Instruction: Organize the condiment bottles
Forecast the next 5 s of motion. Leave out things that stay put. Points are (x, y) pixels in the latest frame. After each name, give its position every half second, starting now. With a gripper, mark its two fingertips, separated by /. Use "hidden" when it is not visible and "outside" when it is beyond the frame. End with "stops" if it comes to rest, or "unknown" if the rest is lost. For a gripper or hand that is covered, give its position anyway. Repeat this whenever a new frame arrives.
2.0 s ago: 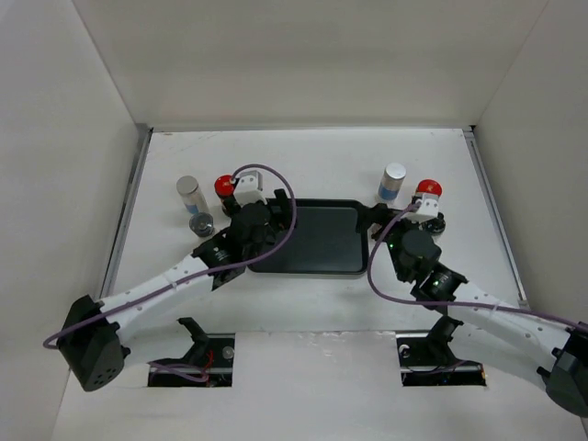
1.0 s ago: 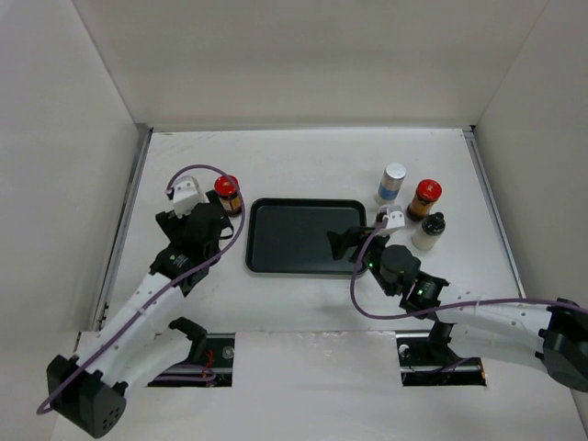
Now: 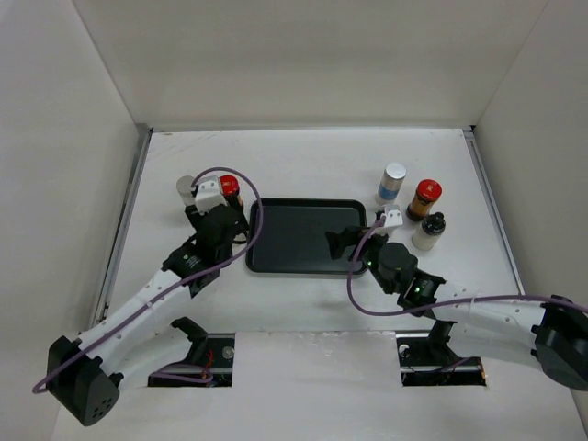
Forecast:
red-lidded sauce jar: (231, 196) (229, 196) (229, 196) hidden hidden hidden hidden hidden (270, 237) stops
robot's left gripper: (212, 216)/(235, 210) (253, 198)/(274, 196) (258, 193)/(284, 191) (219, 169)/(251, 159) (212, 191)/(241, 182) (218, 198)/(239, 192) (233, 210)/(257, 207) (259, 232)/(282, 234) (252, 223)/(285, 222) (180, 188)/(210, 170) (176, 195)/(199, 181)
robot's right gripper: (327, 231)/(354, 227) (333, 228)/(359, 226) (333, 227)/(360, 225) (333, 227)/(359, 225) (329, 231)/(356, 228) (330, 229)/(357, 227) (331, 228)/(357, 226) (342, 227)/(348, 226) (337, 230)/(337, 230) (335, 231)/(341, 229) (333, 233)/(341, 232)

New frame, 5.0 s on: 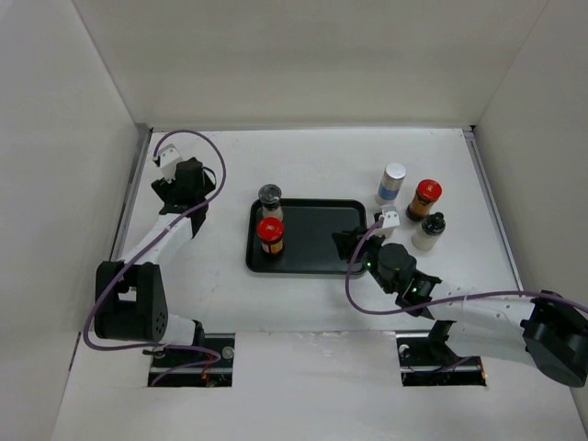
small white-lidded jar: (384, 220) (384, 220) (384, 220) (384, 220) (384, 220) (384, 220) (384, 220) (384, 220) (384, 220) (383, 218) (343, 212)
robot's left gripper: (177, 195)/(198, 182) (188, 179)/(208, 169) (272, 148)/(295, 146) (301, 180)/(322, 182) (296, 195)/(316, 196) (289, 188)/(322, 188) (281, 161)/(297, 160) (217, 209)/(228, 205) (213, 221)/(230, 212) (209, 222)/(234, 209) (204, 224)/(231, 209)
robot's right gripper: (333, 233)/(341, 232) (333, 232)/(341, 231) (343, 225)/(352, 224) (346, 223)/(355, 222) (347, 222)/(356, 222) (347, 222)/(357, 222) (361, 222)/(362, 222) (371, 215)/(399, 223) (378, 206)/(403, 214) (380, 203)/(401, 209) (334, 199)/(354, 200)

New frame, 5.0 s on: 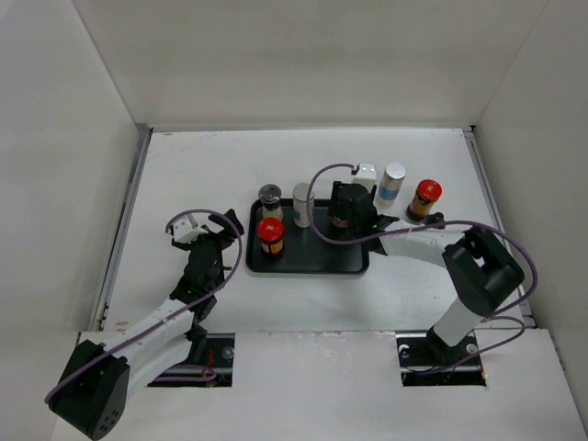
small white-lidded jar: (342, 212) (328, 212) stops
blue-label shaker with silver lid: (390, 184) (390, 184) (390, 184) (390, 184) (389, 185) (360, 201) (354, 206) stops
red-lidded sauce jar: (424, 200) (424, 200) (424, 200) (424, 200) (424, 200) (424, 200) (424, 200) (424, 200) (424, 200) (421, 200) (415, 178)
robot's right gripper: (334, 199)/(354, 200) (315, 197)/(340, 198) (380, 166)/(398, 172) (382, 162)/(411, 170) (385, 172)/(406, 177) (347, 186)/(368, 187) (344, 189)/(372, 190) (420, 176)/(435, 183) (420, 176)/(450, 187) (414, 191)/(436, 198) (409, 170)/(433, 177)

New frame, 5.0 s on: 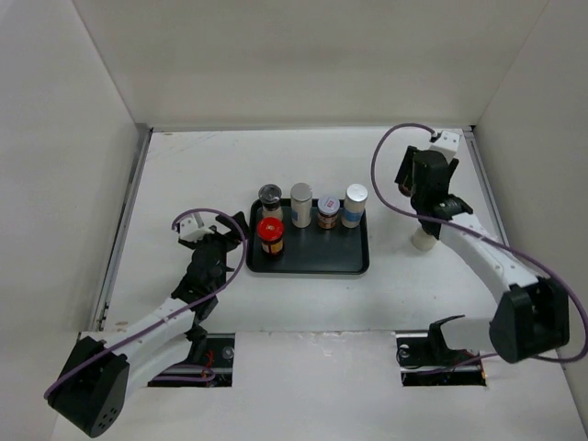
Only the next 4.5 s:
red-lidded sauce jar: (415, 177) (352, 209) (315, 237) hidden (309, 243) stops
white bottle with black cap: (428, 232) (428, 232) (428, 232) hidden hidden hidden hidden (345, 243) (342, 242) (341, 241)
robot's left gripper: (213, 225)/(240, 212) (210, 225)/(237, 211) (209, 224)/(235, 210) (208, 224)/(235, 210) (204, 225)/(230, 210) (205, 226)/(231, 211) (205, 226)/(231, 210) (202, 231)/(227, 214) (198, 228)/(223, 208) (203, 234)/(233, 217)
robot's right gripper: (408, 167)/(432, 174) (337, 200)/(364, 194) (298, 228)/(322, 220) (290, 236)/(319, 229) (405, 198)/(436, 214) (420, 217)/(447, 233) (412, 219)/(433, 229) (341, 236)/(363, 237) (331, 228)/(363, 228) (388, 215)/(416, 227)

